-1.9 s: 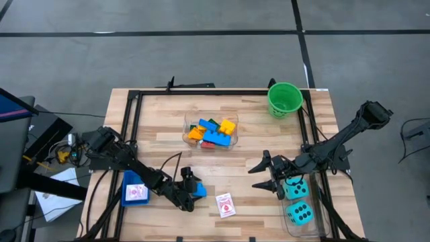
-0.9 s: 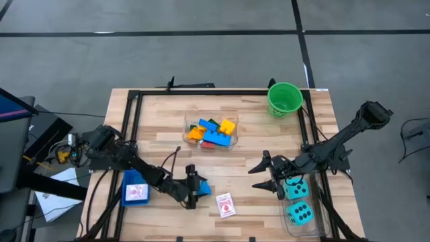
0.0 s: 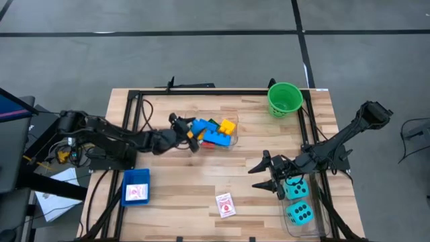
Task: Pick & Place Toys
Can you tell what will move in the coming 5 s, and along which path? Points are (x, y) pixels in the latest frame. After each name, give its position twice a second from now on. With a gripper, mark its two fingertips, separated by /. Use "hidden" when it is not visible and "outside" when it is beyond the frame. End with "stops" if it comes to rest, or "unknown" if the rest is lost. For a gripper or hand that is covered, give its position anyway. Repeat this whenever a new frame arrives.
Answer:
blue toy block: (198, 126) (196, 124) (198, 129) (200, 137) stops
robot's left gripper: (196, 118)/(204, 128) (194, 114)/(202, 123) (196, 117)/(204, 126) (196, 116)/(204, 126) (200, 119)/(207, 130) (209, 161)/(202, 175) (196, 168)/(184, 188) (191, 163)/(182, 184) (185, 180)/(173, 200) (182, 184)/(169, 204) (182, 185)/(169, 205)
robot's right gripper: (252, 187)/(248, 174) (252, 187)/(248, 174) (252, 185)/(248, 172) (250, 181)/(248, 169) (250, 182)/(247, 170) (247, 186)/(244, 174) (227, 194)/(229, 182) (221, 211)/(235, 199) (224, 208)/(239, 197) (214, 208)/(230, 200) (216, 209)/(232, 201)

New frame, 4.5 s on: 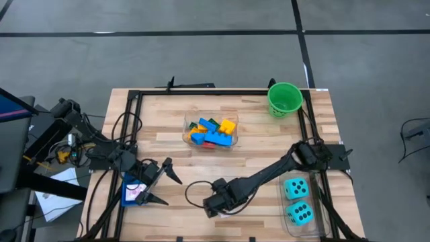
red and white playing card box: (226, 205) (226, 205) (226, 205) (226, 204) (225, 204) (225, 203) (223, 201) (220, 197) (216, 193) (213, 190) (211, 188)
robot's left gripper: (182, 184)/(169, 204) (182, 185)/(169, 205) (182, 185)/(168, 205) (182, 185)/(168, 205) (182, 185)/(169, 204) (182, 185)/(169, 204) (184, 187)/(171, 206) (191, 188)/(185, 206) (200, 182)/(199, 195) (203, 180)/(204, 189) (203, 178)/(204, 187)
robot's right gripper: (214, 208)/(230, 200) (216, 209)/(232, 201) (219, 210)/(235, 201) (218, 209)/(234, 201) (218, 210)/(233, 202) (220, 210)/(233, 200) (221, 205)/(231, 196) (220, 204)/(228, 193) (216, 200)/(224, 187) (212, 195)/(219, 182) (209, 195)/(216, 181)

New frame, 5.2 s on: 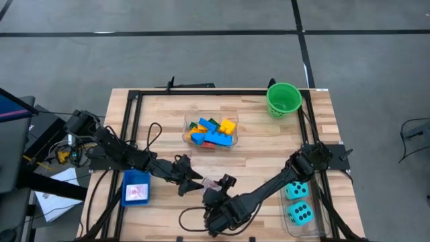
red and white playing card box: (210, 187) (207, 182) (207, 180) (202, 177) (181, 177) (163, 178) (148, 179) (136, 181) stops
robot's left gripper: (203, 178)/(204, 187) (203, 179)/(204, 186) (203, 181)/(204, 183) (200, 176)/(201, 178) (177, 174)/(178, 177) (160, 172)/(160, 175) (141, 176)/(141, 180) (134, 175)/(134, 178) (133, 176)/(132, 179) stops
robot's right gripper: (207, 194)/(214, 180) (204, 190)/(211, 176) (203, 188)/(211, 174) (208, 188)/(217, 173) (217, 192)/(226, 178) stops

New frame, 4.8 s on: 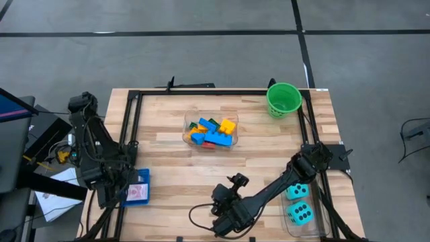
robot's left gripper: (133, 179)/(133, 182) (133, 180)/(132, 184) (131, 178)/(131, 187) (130, 175)/(131, 190) (130, 175)/(131, 191) (133, 175)/(133, 187) (148, 178)/(145, 190) (158, 192)/(158, 195) (159, 203)/(159, 203) (153, 201)/(153, 201) (154, 201)/(154, 201)

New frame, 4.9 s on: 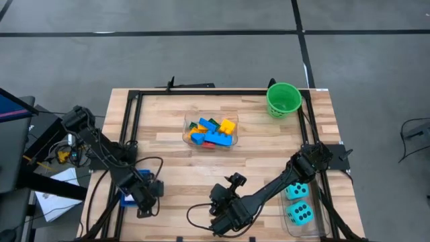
robot's left gripper: (153, 202)/(153, 202) (164, 190)/(164, 190) (180, 175)/(180, 175) (187, 156)/(187, 156) (181, 155)/(181, 155) (179, 157)/(178, 157) (173, 151)/(172, 151) (169, 151)/(168, 151) (169, 149)/(169, 150) (171, 149)/(171, 150) (173, 151)/(173, 151)
robot's right gripper: (215, 191)/(225, 177) (216, 191)/(225, 176) (225, 190)/(234, 176) (225, 191)/(235, 176) (223, 188)/(234, 174) (218, 188)/(230, 174) (218, 188)/(230, 175) (218, 189)/(230, 175) (216, 188)/(226, 174) (185, 188)/(187, 169) (174, 217)/(162, 200)

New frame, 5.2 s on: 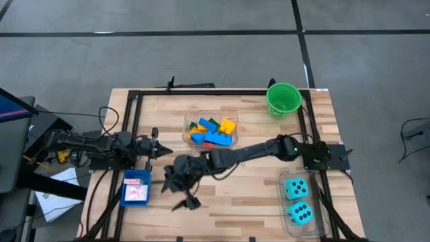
robot's right gripper: (172, 211)/(161, 194) (177, 201)/(168, 183) (208, 173)/(207, 155) (241, 164)/(240, 147) (254, 157)/(254, 140) (259, 153)/(259, 136) (268, 155)/(267, 139) (270, 153)/(269, 137) (269, 152)/(269, 134) (268, 148)/(269, 132) (268, 148)/(269, 132)

